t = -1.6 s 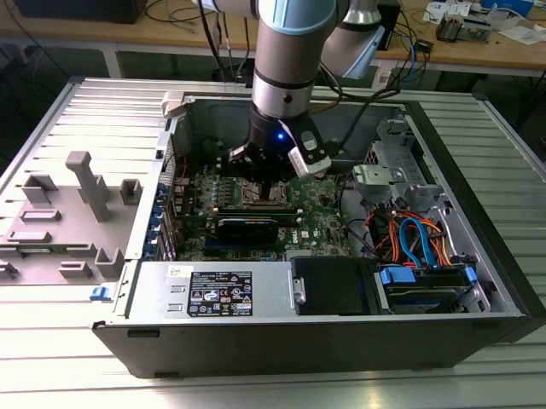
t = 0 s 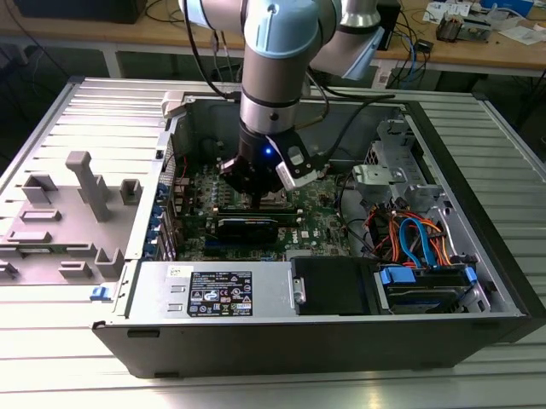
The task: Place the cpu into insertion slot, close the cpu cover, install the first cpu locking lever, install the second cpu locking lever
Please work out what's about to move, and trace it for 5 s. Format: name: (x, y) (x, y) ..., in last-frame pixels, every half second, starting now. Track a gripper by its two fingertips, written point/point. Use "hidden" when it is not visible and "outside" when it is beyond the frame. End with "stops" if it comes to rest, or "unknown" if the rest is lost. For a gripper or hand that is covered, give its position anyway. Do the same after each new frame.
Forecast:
gripper: (255, 205)/(255, 205) (253, 208)/(252, 208) (252, 208)/(252, 208) (251, 207)/(251, 207) (249, 207)/(249, 207) (247, 207)/(246, 207) (244, 207)/(244, 207) stops

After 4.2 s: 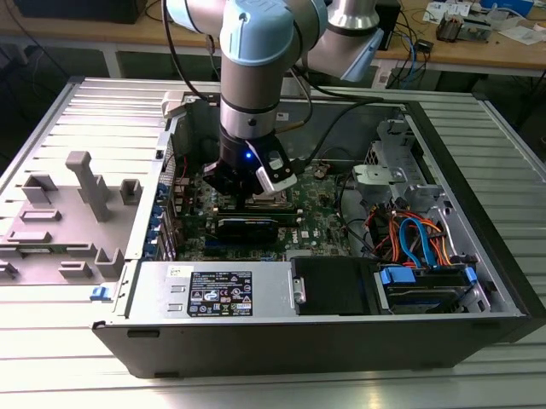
gripper: (240, 207)/(240, 207) (240, 207)/(240, 207) (240, 207)/(240, 207) (239, 202)/(239, 202) (239, 200)/(239, 200) (239, 199)/(239, 199) (239, 200)/(239, 200) (239, 200)/(239, 200) (239, 201)/(239, 201) (239, 200)/(239, 200) (239, 195)/(239, 195)

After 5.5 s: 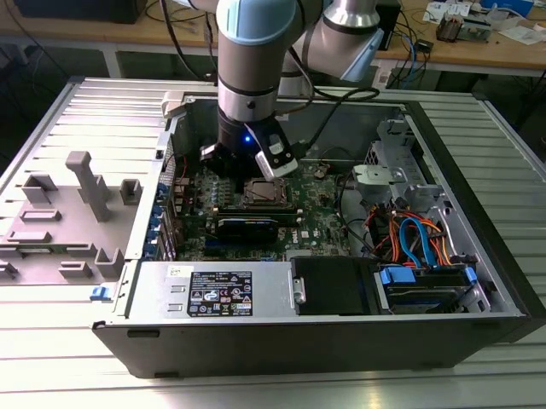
gripper: (239, 190)/(239, 190) (240, 187)/(240, 187) (248, 186)/(248, 186) (254, 180)/(254, 180) (256, 182)/(256, 182) (258, 185)/(258, 185) (258, 182)/(258, 182) (258, 182)/(258, 182) (259, 183)/(259, 183) (259, 189)/(258, 189) (258, 193)/(258, 193)

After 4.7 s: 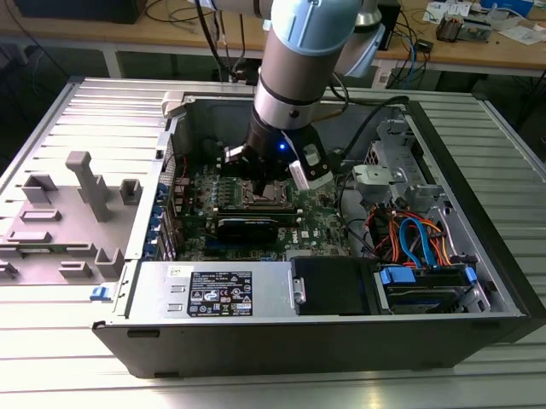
gripper: (258, 191)/(258, 191) (255, 196)/(255, 196) (248, 200)/(248, 200) (246, 203)/(246, 203) (244, 205)/(244, 205) stops

